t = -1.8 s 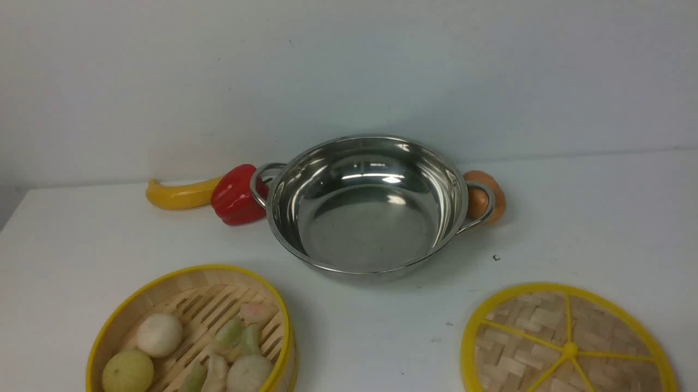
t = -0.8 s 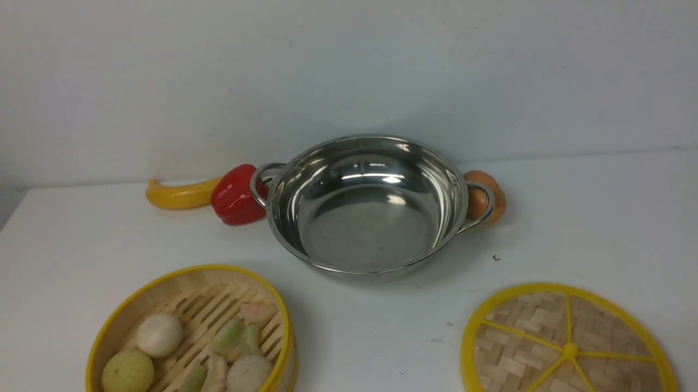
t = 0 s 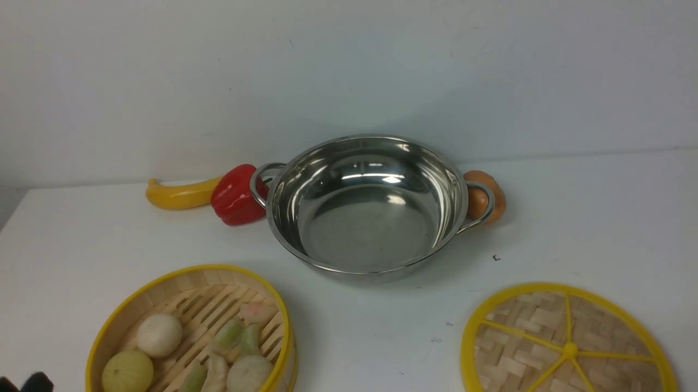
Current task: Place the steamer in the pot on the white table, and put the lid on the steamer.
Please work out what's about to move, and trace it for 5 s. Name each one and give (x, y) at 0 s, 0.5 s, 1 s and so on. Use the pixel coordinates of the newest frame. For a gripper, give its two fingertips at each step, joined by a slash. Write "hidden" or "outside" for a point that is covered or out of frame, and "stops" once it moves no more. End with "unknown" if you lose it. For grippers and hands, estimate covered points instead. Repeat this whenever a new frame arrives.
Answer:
bamboo steamer with dumplings: (192, 367) (192, 367) (192, 367) (192, 367) (192, 367) (192, 367) (192, 367) (192, 367) (193, 316) (195, 265) (243, 230)
robot's left gripper: (2, 385)/(31, 380) outside outside/(33, 331) (21, 256)/(49, 259) (92, 275)/(107, 284) (116, 277)/(131, 284) (119, 293)/(134, 299) (122, 311)/(137, 316) (126, 316)/(129, 317) (130, 248)/(132, 249) (178, 126)/(181, 126)

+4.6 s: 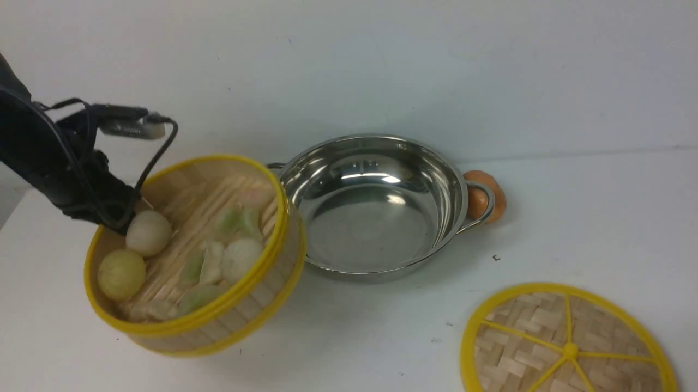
bamboo steamer with dumplings: (195, 255) (254, 224) (314, 193) (360, 170) (354, 179) (364, 197) (364, 206) stops
robot's left gripper: (132, 221)/(134, 221) (207, 117)/(210, 117) (295, 146)/(297, 145) (287, 174)/(289, 173) (284, 177)/(286, 176) (297, 193)/(299, 193) (293, 188)/(321, 185) outside outside outside (77, 43)/(81, 44)

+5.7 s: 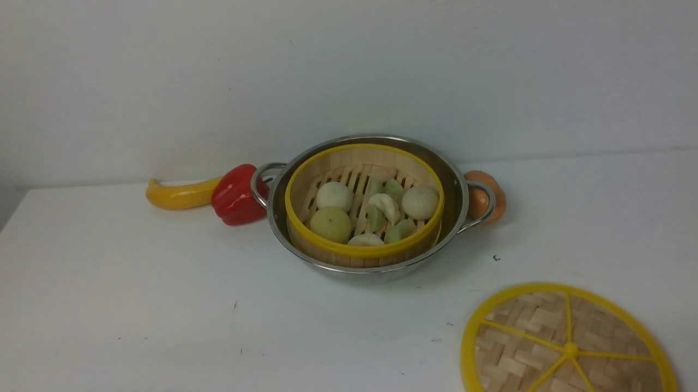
yellow-rimmed woven lid: (569, 364) (569, 364) (569, 364) (569, 364) (569, 364) (569, 364) (569, 364) (570, 364) (571, 364) (572, 364) (586, 333)
robot's right gripper: outside outside outside outside outside outside outside (594, 319)/(620, 305) (568, 354)/(592, 340) (564, 361)/(583, 350) (588, 326)/(599, 319)

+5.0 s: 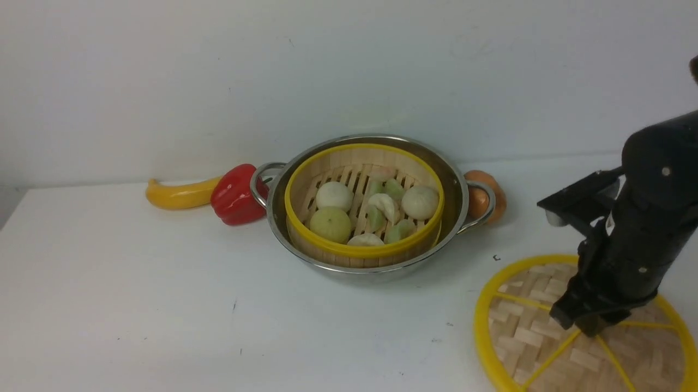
yellow-rimmed woven lid: (588, 341) (491, 208) (405, 152) (385, 169) (372, 174) (367, 168) (367, 164) (367, 159) (368, 161) (368, 174) (368, 179)
robot's right gripper: (586, 332)/(597, 325) (504, 177)/(515, 172) (389, 128)/(399, 122) (391, 160)/(399, 154) (379, 163)/(387, 157) (366, 158)/(374, 152) (366, 165)/(375, 159) (370, 150)/(378, 144) (370, 148)/(378, 142) (370, 164)/(379, 158) (370, 166)/(378, 160)

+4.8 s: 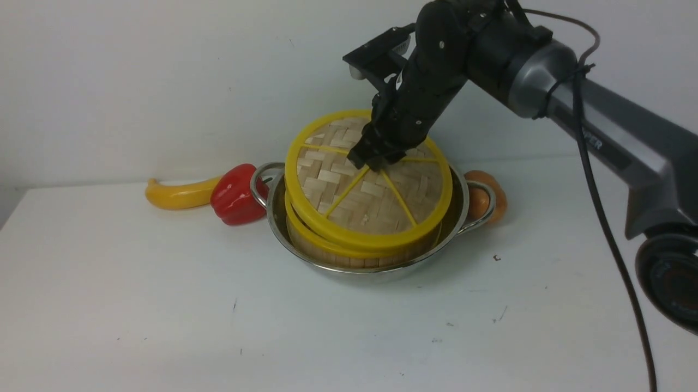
yellow-rimmed woven lid: (369, 180) (365, 179) (365, 186) (365, 193) stops
robot's right gripper: (370, 166)/(379, 160) (367, 164)/(376, 158) (364, 169)/(372, 163) (363, 176)/(370, 170) (361, 177)/(370, 170) (349, 162)/(372, 145) outside outside (484, 46)/(492, 42) outside outside

